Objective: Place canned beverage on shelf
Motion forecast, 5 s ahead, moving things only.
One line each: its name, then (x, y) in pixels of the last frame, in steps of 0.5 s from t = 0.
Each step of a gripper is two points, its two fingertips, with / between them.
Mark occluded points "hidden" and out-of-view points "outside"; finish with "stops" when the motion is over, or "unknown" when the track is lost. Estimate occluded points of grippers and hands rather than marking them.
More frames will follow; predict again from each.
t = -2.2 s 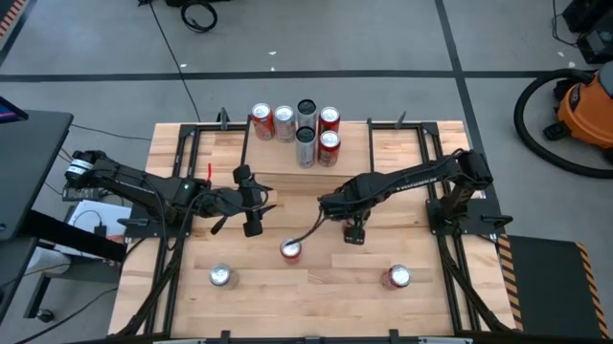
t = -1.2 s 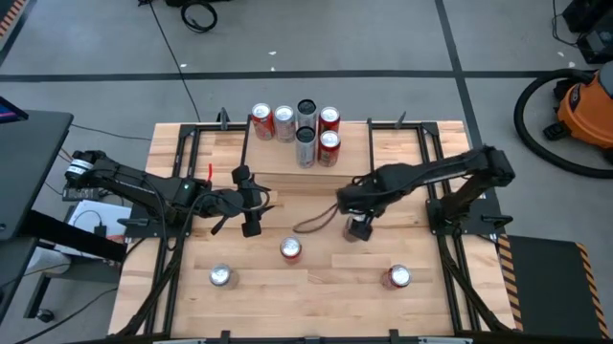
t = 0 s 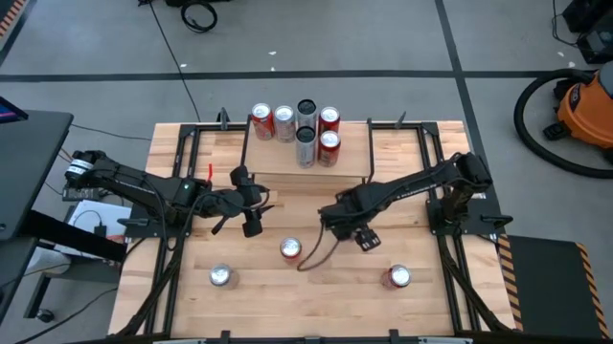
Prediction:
robot's right gripper: (359, 235)/(349, 216) (342, 233)/(348, 211) (347, 234)/(334, 212) (350, 232)/(334, 215) (334, 225)/(339, 205) (339, 226)/(332, 203) (349, 228)/(335, 213) (338, 224)/(333, 213) (354, 223)/(337, 204) (351, 224)/(342, 206) (347, 225)/(346, 201)

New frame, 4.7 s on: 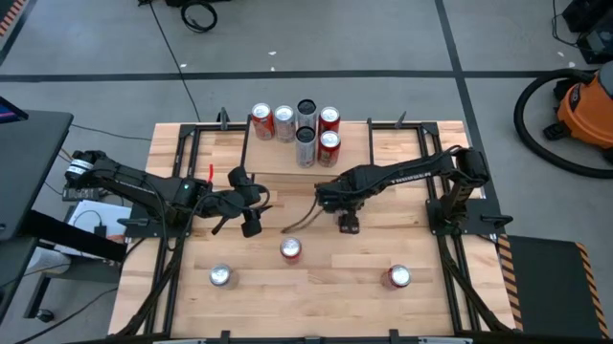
red soda can: (343, 216) (343, 216) (343, 216) (345, 208) (349, 187) (348, 158) (354, 138) (355, 127) stops
robot's right gripper: (345, 223)/(346, 204) (348, 224)/(341, 201) (344, 223)/(340, 203) (346, 219)/(344, 199) (351, 191)/(351, 169) (350, 164)/(352, 144) (358, 142)/(362, 123) (358, 131)/(361, 112) stops

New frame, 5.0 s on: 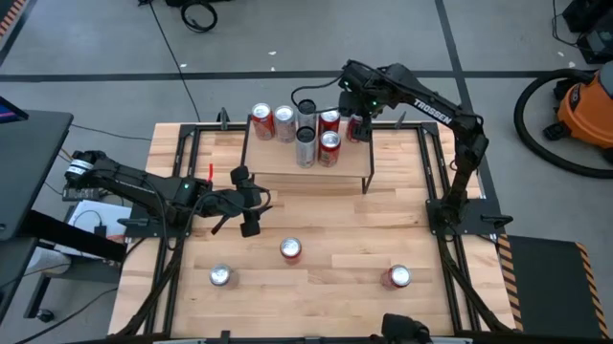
robot's right gripper: (355, 132)/(359, 109) (348, 125)/(353, 100) (345, 153)/(350, 127) (351, 226)/(351, 200) (376, 267)/(381, 243) (382, 275)/(394, 252) (382, 277)/(402, 260) (387, 281)/(409, 267) (389, 287)/(409, 275) (392, 289)/(396, 266) (392, 277)/(395, 254)

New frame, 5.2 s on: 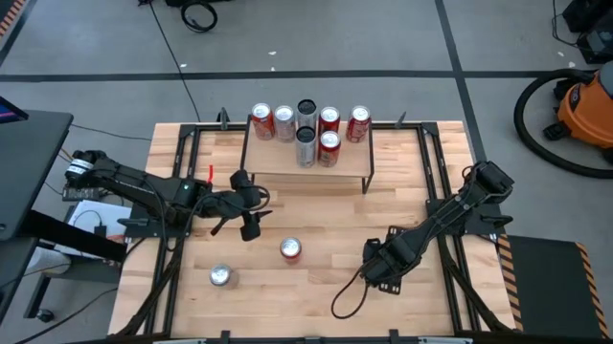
robot's right gripper: (390, 275)/(394, 252) (388, 275)/(394, 250) (380, 266)/(392, 243) (378, 258)/(396, 239) (381, 269)/(400, 251) (380, 271)/(395, 256) (386, 272)/(385, 250) (379, 273)/(382, 246) (376, 266)/(391, 245) (379, 270)/(392, 250) (378, 272)/(388, 252)

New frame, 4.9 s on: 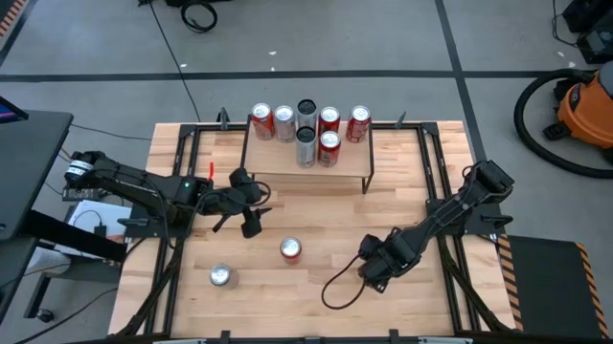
red soda can: hidden hidden (354, 190) (354, 183) (353, 170) (353, 157) (352, 152) (352, 150) stops
robot's right gripper: (378, 273)/(389, 254) (366, 249)/(373, 230) (358, 209)/(363, 189) (357, 183)/(360, 162) (358, 167)/(361, 147) (357, 165)/(360, 144) (360, 160)/(364, 136) (366, 144)/(370, 121) (370, 142)/(379, 119) (349, 151)/(350, 127) (343, 150)/(344, 126)

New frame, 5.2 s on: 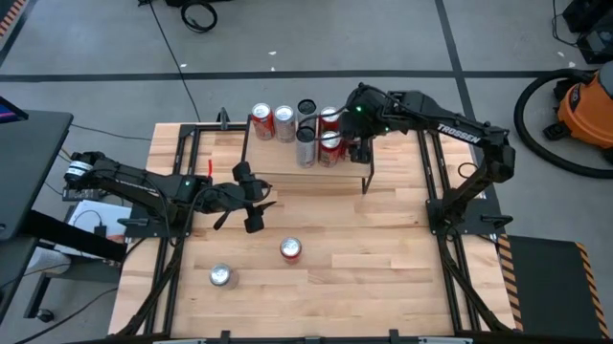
robot's left gripper: (272, 186)/(276, 201) (272, 186)/(276, 201) (272, 186)/(276, 201) (272, 186)/(276, 201) (272, 186)/(276, 201) (272, 186)/(276, 201) (272, 186)/(276, 201) (277, 213)/(277, 228) (278, 220)/(279, 236) (277, 236)/(279, 252) (277, 239)/(279, 254)
robot's right gripper: (344, 149)/(345, 126) (351, 153)/(352, 130) (355, 152)/(356, 129) (358, 151)/(358, 128) (355, 152)/(356, 128) (355, 159)/(356, 135) (354, 160)/(354, 136) (341, 181)/(344, 155) (330, 226)/(330, 201) (310, 250)/(309, 224) (304, 247)/(307, 224)

